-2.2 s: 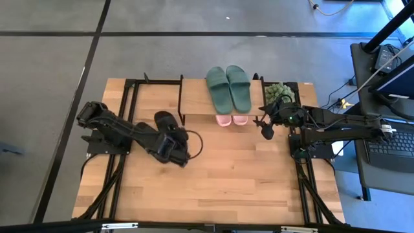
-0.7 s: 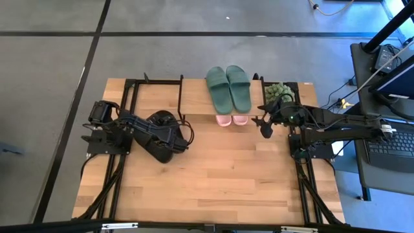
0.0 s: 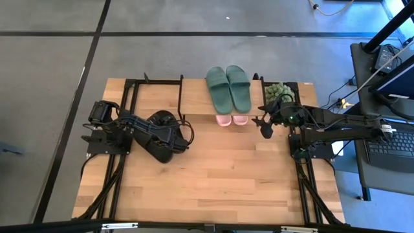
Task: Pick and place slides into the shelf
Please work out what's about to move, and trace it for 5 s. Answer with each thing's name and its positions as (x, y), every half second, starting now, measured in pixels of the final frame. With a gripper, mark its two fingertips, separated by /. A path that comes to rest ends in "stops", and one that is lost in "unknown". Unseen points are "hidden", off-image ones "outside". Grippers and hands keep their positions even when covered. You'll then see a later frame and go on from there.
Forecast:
black slide sandal: (171, 131) (171, 131) (171, 132) (173, 136) (182, 144) (197, 155) (205, 150) (206, 137) (206, 129) stops
robot's left gripper: (163, 121)/(168, 126) (165, 122)/(167, 124) (165, 123)/(166, 123) (165, 122)/(165, 122) (174, 137)/(174, 137) (197, 148)/(197, 148) (204, 136)/(204, 136) (203, 123)/(203, 123) (202, 117)/(202, 118) stops

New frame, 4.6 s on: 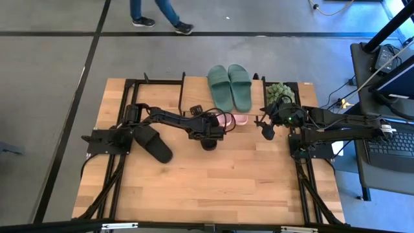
black slide sandal: (207, 129) (208, 129) (208, 130) (208, 130) (208, 130) (208, 130) (208, 130) (208, 130) (208, 129) (208, 125) (207, 114)
robot's left gripper: (203, 117)/(204, 118) (205, 117)/(206, 119) (206, 117)/(206, 119) (205, 117)/(207, 123) (206, 119)/(208, 127) (209, 128)/(211, 135) (223, 162)/(222, 171) (218, 159)/(218, 166) (216, 153)/(216, 161) (213, 144)/(213, 152) (211, 133)/(212, 141)

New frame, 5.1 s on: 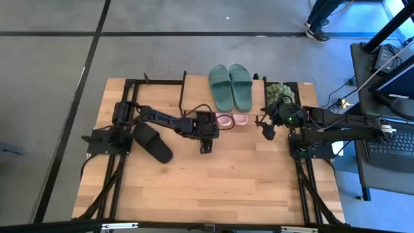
wooden shelf with black frame: (224, 97) (224, 97) (224, 97) (224, 97) (224, 97) (224, 97) (224, 97) (222, 97) (218, 96) (214, 96) (214, 96)
green slide sandal: (221, 88) (221, 88) (221, 88) (221, 88) (221, 88) (221, 88) (221, 88) (219, 88) (215, 87) (211, 87) (211, 87)
green slide sandal: (241, 87) (241, 87) (241, 87) (241, 87) (241, 87) (241, 87) (241, 87) (239, 87) (235, 87) (232, 86) (231, 86)
robot's left gripper: (211, 132)/(212, 139) (211, 133)/(212, 141) (213, 138)/(212, 146) (190, 116)/(192, 124) (180, 111)/(183, 119) (181, 114)/(183, 122) (181, 120)/(183, 129) (181, 124)/(182, 132) stops
robot's right gripper: (255, 122)/(260, 111) (254, 122)/(259, 111) (253, 126)/(254, 112) (260, 100)/(268, 89) (266, 87)/(278, 80) (269, 86)/(281, 81) (270, 87)/(283, 82) (267, 89)/(279, 85) (260, 89)/(271, 84) (252, 86)/(262, 82) (253, 74)/(261, 67)

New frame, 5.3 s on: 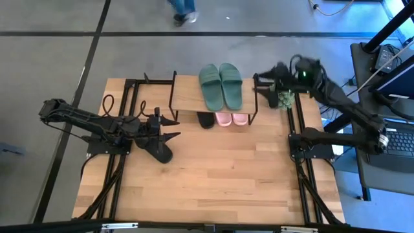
black slide sandal: (153, 142) (153, 142) (153, 142) (153, 142) (153, 142) (153, 142) (153, 142) (153, 143) (153, 143) (159, 148) (174, 161)
robot's left gripper: (180, 123)/(181, 131) (180, 131)/(180, 139) (175, 130)/(179, 138) (151, 136)/(157, 142) (150, 137)/(156, 142) (142, 133)/(147, 139) (141, 133)/(146, 138) (144, 132)/(149, 137) (145, 135)/(147, 137) (149, 138)/(149, 138) (171, 146)/(171, 146)
robot's right gripper: (252, 86)/(256, 74) (255, 116)/(255, 103) (254, 125)/(253, 113) stops

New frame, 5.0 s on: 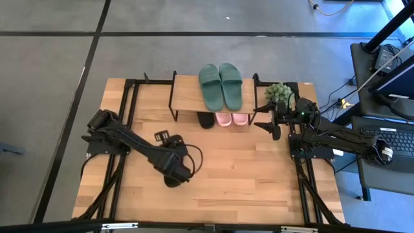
black slide sandal: (174, 161) (189, 156) (190, 144) (191, 133) stops
robot's left gripper: (171, 146)/(171, 146) (191, 142)/(191, 142) (190, 132)/(190, 132) (188, 122)/(188, 122) (186, 116)/(187, 118) (185, 115)/(187, 121) (187, 119)/(190, 127) stops

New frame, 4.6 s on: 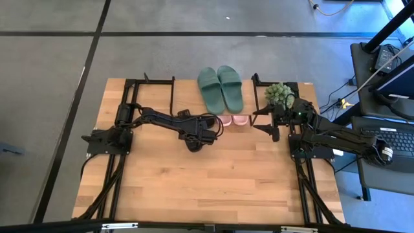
robot's left gripper: (187, 121)/(189, 129) (188, 122)/(190, 129) (188, 122)/(190, 129) (188, 122)/(190, 129) (188, 122)/(190, 129) (188, 122)/(190, 129) (188, 123)/(190, 130) (187, 125)/(188, 132) (189, 125)/(189, 133) (188, 130)/(189, 138) (184, 144)/(185, 153)
robot's right gripper: (253, 126)/(253, 114) (249, 121)/(250, 109) (249, 110)/(253, 98) (245, 105)/(249, 94) (248, 107)/(249, 96) stops

